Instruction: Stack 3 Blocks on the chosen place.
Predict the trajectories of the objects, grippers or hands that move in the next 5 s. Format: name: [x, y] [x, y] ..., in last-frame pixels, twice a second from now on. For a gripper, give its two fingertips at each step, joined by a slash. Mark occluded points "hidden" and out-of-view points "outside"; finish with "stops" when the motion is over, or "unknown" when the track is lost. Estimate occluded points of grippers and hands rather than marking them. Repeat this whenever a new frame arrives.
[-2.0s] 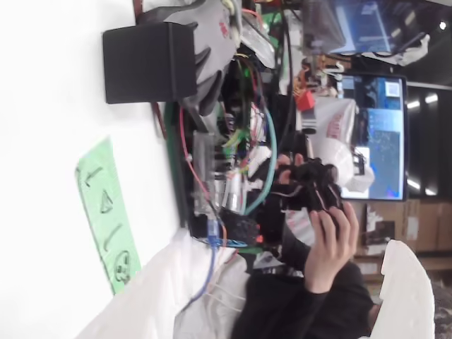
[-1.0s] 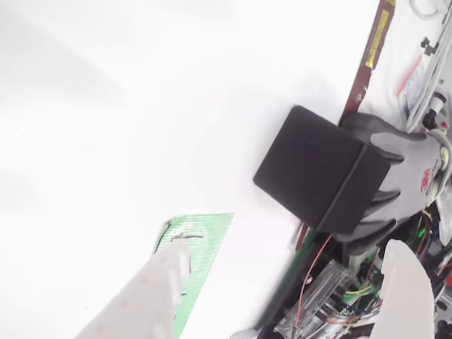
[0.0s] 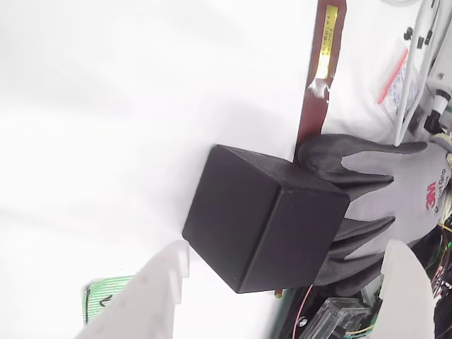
black cube: [266, 218] [344, 232] [332, 207] [377, 227] [364, 242] [298, 224] [336, 237] [374, 249] [380, 216] [292, 190] [258, 178]
white robot gripper: [184, 242]/[392, 241] [184, 242]/[392, 241] [184, 242]/[366, 238] [184, 242]/[309, 237] [184, 242]/[303, 237] [184, 242]/[365, 239] [184, 242]/[400, 244] [184, 242]/[434, 249] stops

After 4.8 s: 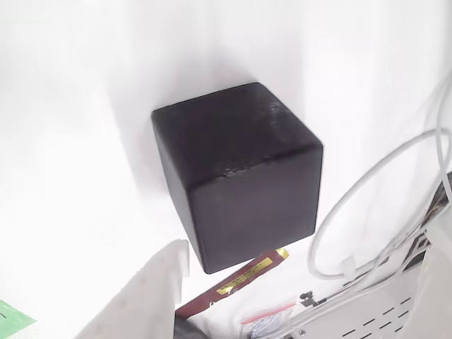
black cube: [239, 174] [285, 184] [305, 260] [281, 261] [275, 258] stops
white robot gripper: [184, 242]/[433, 248] [184, 242]/[433, 248] [184, 242]/[428, 247] [181, 241]/[388, 240] [179, 241]/[377, 239] stops

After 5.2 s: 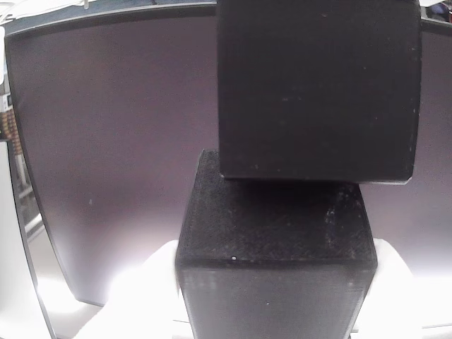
black cube: [276, 258] [278, 257] [280, 256] [285, 208] [293, 89] hidden hidden [168, 251] [364, 218] [365, 219] [366, 210]
white robot gripper: [179, 241]/[377, 239] [179, 241]/[383, 240] [180, 241]/[390, 241] [181, 242]/[391, 241] [183, 242]/[384, 241] [184, 242]/[292, 240] [184, 242]/[234, 242] [184, 242]/[222, 243] stops

